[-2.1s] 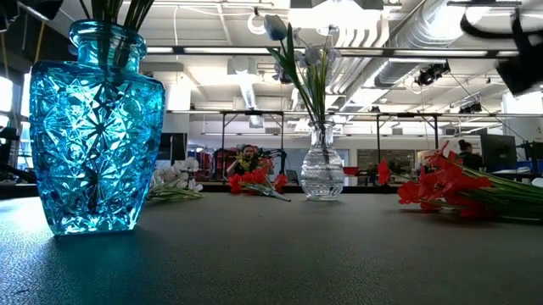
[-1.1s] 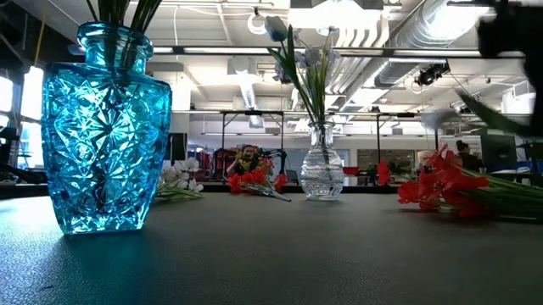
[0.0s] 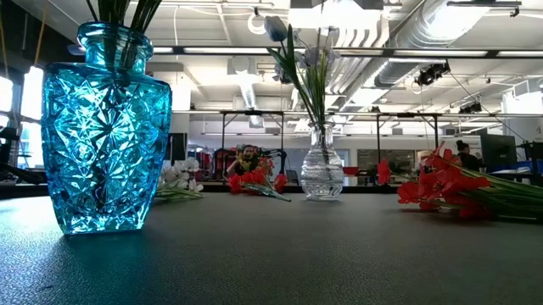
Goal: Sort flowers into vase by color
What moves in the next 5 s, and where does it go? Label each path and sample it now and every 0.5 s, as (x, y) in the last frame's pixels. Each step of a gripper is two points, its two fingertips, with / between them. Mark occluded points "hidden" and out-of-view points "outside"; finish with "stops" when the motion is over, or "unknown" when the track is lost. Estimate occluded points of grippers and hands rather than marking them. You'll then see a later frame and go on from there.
white tulip: (321, 13) (328, 36) (336, 50) (343, 64) (333, 73) stops
right gripper: outside (324, 25)/(326, 30) (328, 30)/(334, 36) (331, 34)/(342, 42) outside outside outside outside outside outside outside

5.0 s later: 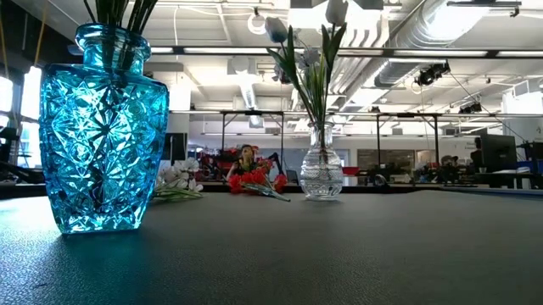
red flower bunch: hidden (124, 15) (124, 20) (124, 27) stops

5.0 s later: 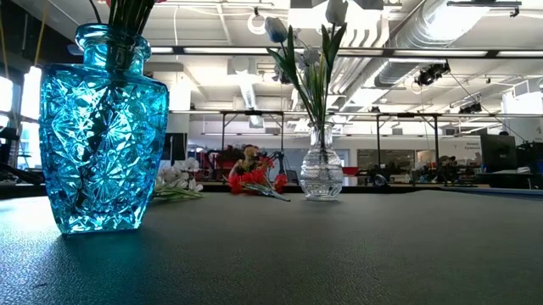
blue cut-glass vase: (103, 136) (103, 136) (103, 136) (103, 136) (103, 136) (103, 136) (103, 136) (92, 135) (83, 134) stops

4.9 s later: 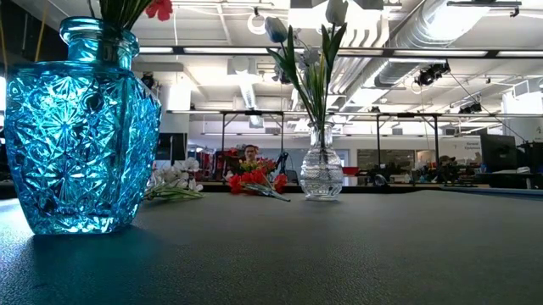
red flower bunch: (118, 30) (114, 28) (114, 28) (114, 28) (114, 28) (114, 28) (114, 28) (114, 28) (111, 28) (107, 28) (96, 25)
white flower bunch: (173, 183) (173, 183) (173, 183) (173, 183) (173, 183) (173, 183) (182, 182) (187, 186) (187, 186) (186, 190) (283, 195)
left gripper: outside outside outside outside outside (106, 188)/(85, 191) (163, 193)/(153, 196) (156, 144)/(127, 152) (115, 148)/(68, 152) (115, 148)/(62, 152) (121, 146)/(59, 151)
right gripper: outside outside outside outside (380, 25)/(380, 51) (425, 53)/(433, 65) (396, 39)/(401, 48) (325, 36)/(329, 75) (210, 163)/(237, 172) (229, 191)/(240, 196) (357, 208)/(363, 209)

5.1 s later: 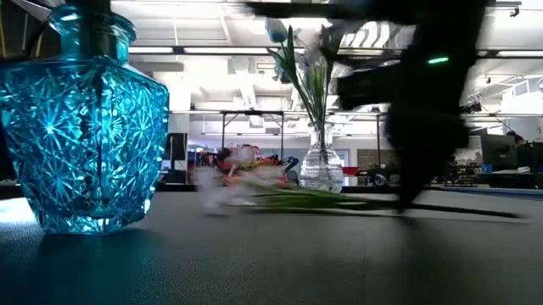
blue cut-glass vase: (85, 130) (104, 136) stops
red flower bunch: (93, 24) (117, 29) stops
white flower bunch: (316, 196) (389, 195) (389, 195) (373, 125) (358, 55) (342, 22) (327, 47) (321, 66) (316, 87) stops
left gripper: (123, 146)/(59, 151) (136, 148)/(76, 152) stops
right gripper: (398, 209)/(404, 211) (495, 170)/(507, 169) (446, 217)/(454, 219) (421, 133)/(429, 136) (397, 50)/(404, 54) (366, 12)/(371, 16) (327, 42)/(328, 47) (321, 56)/(322, 62) (338, 41)/(346, 52) (311, 100)/(319, 108) (285, 159)/(292, 165)

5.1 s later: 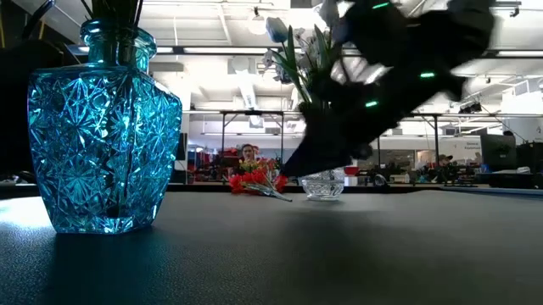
red flower bunch: (258, 184) (258, 184) (258, 184) (258, 184) (258, 184) (237, 184) (239, 187) (268, 192) (285, 193) (298, 140) (327, 8)
right gripper: (280, 171)/(287, 176) (272, 194)/(284, 192) (277, 200)/(284, 202) (293, 199)/(298, 201) (273, 195)/(288, 193) (265, 198)/(278, 197) (322, 205)/(330, 207) (357, 201)/(367, 201) (317, 193)/(330, 192) (325, 147)/(335, 149) (384, 12)/(392, 17)

